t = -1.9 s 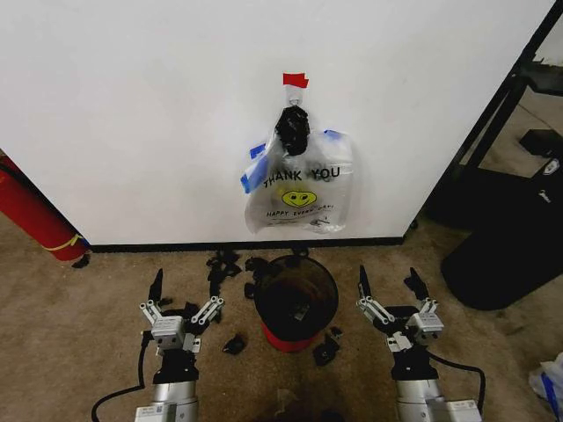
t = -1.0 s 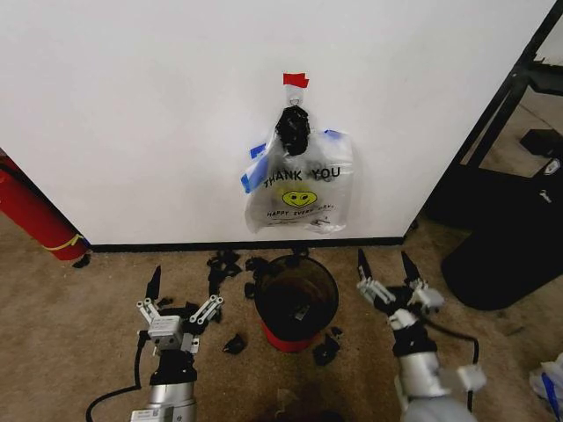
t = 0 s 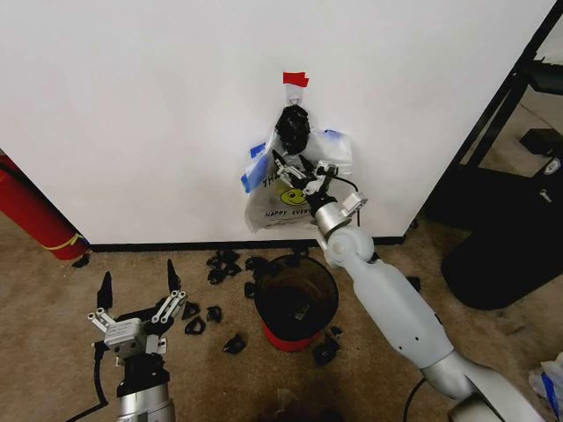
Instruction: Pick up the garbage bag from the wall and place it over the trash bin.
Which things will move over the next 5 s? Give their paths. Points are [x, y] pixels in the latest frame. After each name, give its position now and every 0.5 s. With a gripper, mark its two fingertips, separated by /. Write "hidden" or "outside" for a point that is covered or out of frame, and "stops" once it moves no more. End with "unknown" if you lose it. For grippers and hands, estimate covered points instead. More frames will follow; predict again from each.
clear plastic bag with blue tape: [297, 183] [297, 183] [297, 182] [297, 182] [298, 181] [304, 181] [317, 199] [319, 209] [327, 218] [330, 221] [305, 210]
robot's left gripper: [109, 274]/[167, 261] [107, 274]/[166, 262] [104, 274]/[164, 261] [109, 274]/[167, 261] [115, 273]/[173, 261] [120, 271]/[177, 260] [126, 270]/[181, 260] [131, 268]/[186, 259] [130, 269]/[185, 260] [132, 271]/[186, 262] [143, 259]/[197, 255]
robot's right gripper: [298, 155]/[275, 151] [298, 148]/[278, 144] [292, 146]/[286, 144] [291, 145]/[291, 145] [303, 171]/[303, 171] [311, 201]/[311, 201] [326, 243]/[325, 243] [334, 281]/[334, 281] [352, 317]/[352, 317] [360, 331]/[360, 331] [335, 252]/[334, 252]

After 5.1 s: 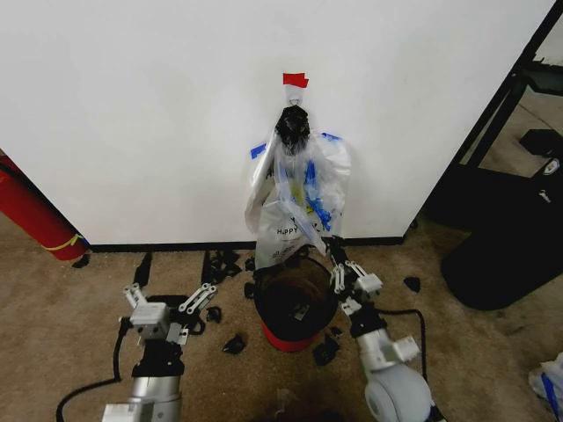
clear plastic bag with blue tape: [298, 207] [295, 199] [295, 199] [295, 200] [296, 200] [296, 199] [295, 197] [290, 197] stops
robot's left gripper: [149, 255]/[203, 254] [212, 209]/[256, 225] [284, 194]/[319, 210] [278, 196]/[308, 213] [281, 204]/[304, 216] [288, 207]/[294, 210] [281, 198]/[281, 198] [272, 201]/[272, 201] [276, 206]/[276, 206] stops
robot's right gripper: [332, 245]/[332, 245] [314, 240]/[313, 240] [325, 243]/[325, 243] [327, 246]/[327, 246] [332, 245]/[331, 245] [334, 245]/[334, 245] [341, 254]/[336, 255] [394, 245]/[367, 248] [375, 196]/[340, 209] [329, 195]/[299, 212] [308, 206]/[293, 211]

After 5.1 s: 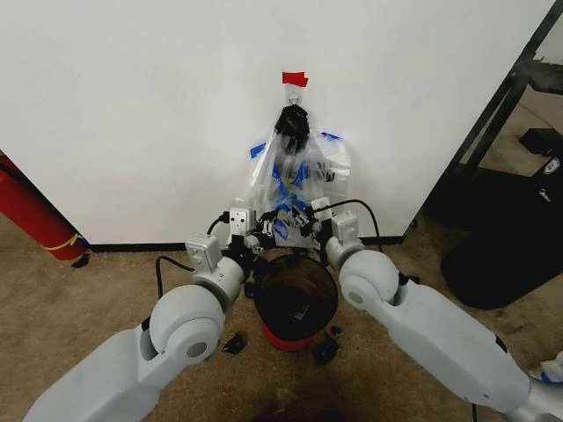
clear plastic bag with blue tape: [287, 200] [287, 200] [283, 201] [283, 212] [284, 228] [289, 253] [296, 258] [289, 262] [284, 269] [288, 283] [293, 298]
robot's left gripper: [275, 210]/[275, 210] [275, 208]/[276, 208] [261, 204]/[261, 204] [251, 232]/[251, 232] [241, 261]/[241, 261] [228, 272]/[228, 272] [232, 252]/[232, 252] [227, 252]/[227, 252] [226, 268]/[226, 268] [234, 304]/[234, 304] [244, 317]/[244, 317]
robot's right gripper: [308, 204]/[293, 209] [304, 208]/[304, 208] [314, 182]/[314, 182] [334, 195]/[334, 195] [334, 222]/[334, 222] [349, 246]/[348, 246] [351, 235]/[350, 235] [312, 225]/[312, 225] [300, 258]/[300, 258] [325, 280]/[325, 280] [344, 294]/[344, 294]

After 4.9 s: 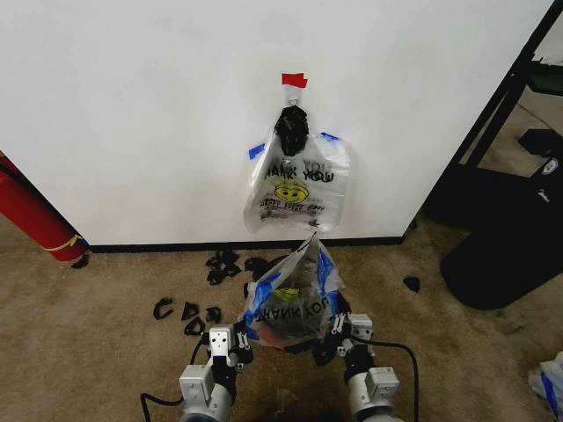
clear plastic bag with blue tape: [293, 297] [292, 302] [297, 316] stops
robot's left gripper: [244, 319]/[244, 319] [242, 329]/[242, 329] [247, 346]/[247, 346] [247, 342]/[247, 342] [256, 344]/[257, 344] [261, 342]/[261, 342] [257, 341]/[259, 341] [239, 352]/[263, 352] [205, 339]/[247, 337] [222, 275]/[260, 279] [246, 249]/[276, 258]
robot's right gripper: [339, 297]/[339, 297] [346, 304]/[346, 304] [350, 315]/[350, 315] [350, 308]/[350, 308] [344, 307]/[344, 307] [347, 304]/[346, 304] [348, 299]/[346, 300] [363, 300]/[341, 306] [390, 316]/[353, 326] [453, 331]/[407, 328] [482, 339]/[425, 332]

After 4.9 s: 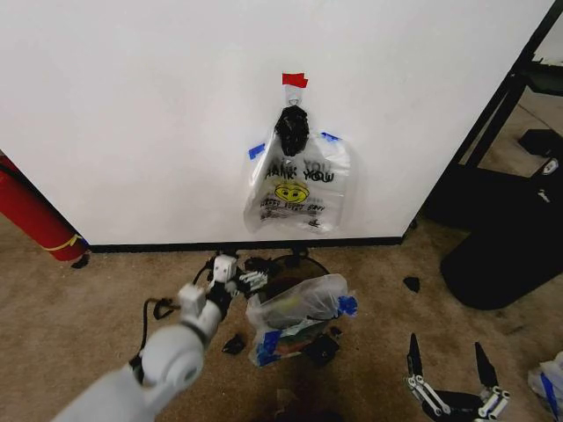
clear plastic bag with blue tape: [298, 317] [298, 317] [298, 317] [300, 310] [303, 299] [303, 290] [294, 295] [285, 301] stops
red and black trash bin: [296, 302] [296, 302] [296, 302] [295, 298] [294, 290] [291, 285] [279, 291] [267, 296] stops
robot's left gripper: [239, 250]/[270, 259] [259, 261]/[286, 269] [262, 265]/[281, 270] [274, 270]/[278, 271] [273, 268]/[273, 268] [251, 267]/[251, 267] [231, 289]/[231, 289] [230, 289]/[236, 285] [197, 264]/[223, 255] [259, 261]/[296, 275] [307, 276]/[337, 297]
robot's right gripper: [472, 344]/[417, 339] [495, 329]/[435, 319] [496, 321]/[437, 310] [483, 322]/[426, 312] [471, 319]/[415, 312] [460, 308]/[407, 302] [450, 292]/[398, 288] [449, 294]/[397, 290] [458, 297]/[407, 289] [469, 308]/[420, 295] [476, 319]/[427, 304]

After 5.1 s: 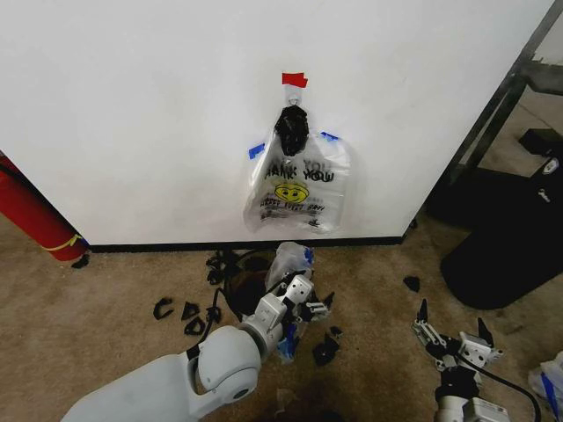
clear plastic bag with blue tape: [285, 301] [285, 301] [284, 302] [283, 298] [284, 300] [282, 299] [283, 300] [284, 300] [286, 301] [289, 293] [293, 285]
red and black trash bin: [267, 296] [267, 296] [267, 296] [267, 296] [267, 296] [267, 296] [267, 296] [267, 296] [267, 296] [272, 288] [278, 280]
robot's left gripper: [307, 275]/[334, 296] [303, 281]/[312, 289] [283, 278]/[283, 278] [271, 266]/[271, 266] [276, 267]/[276, 267] [271, 266]/[271, 266] [273, 266]/[273, 266] [275, 267]/[275, 267] [277, 270]/[277, 270] [270, 264]/[270, 264] [252, 251]/[252, 251]
robot's right gripper: [475, 319]/[427, 304] [472, 310]/[425, 295] [447, 306]/[403, 294] [378, 289]/[343, 285] [343, 285]/[312, 279] [330, 290]/[298, 280] [324, 291]/[292, 282] [308, 292]/[283, 286] [303, 294]/[294, 292] [300, 293]/[299, 293] [316, 285]/[316, 285]

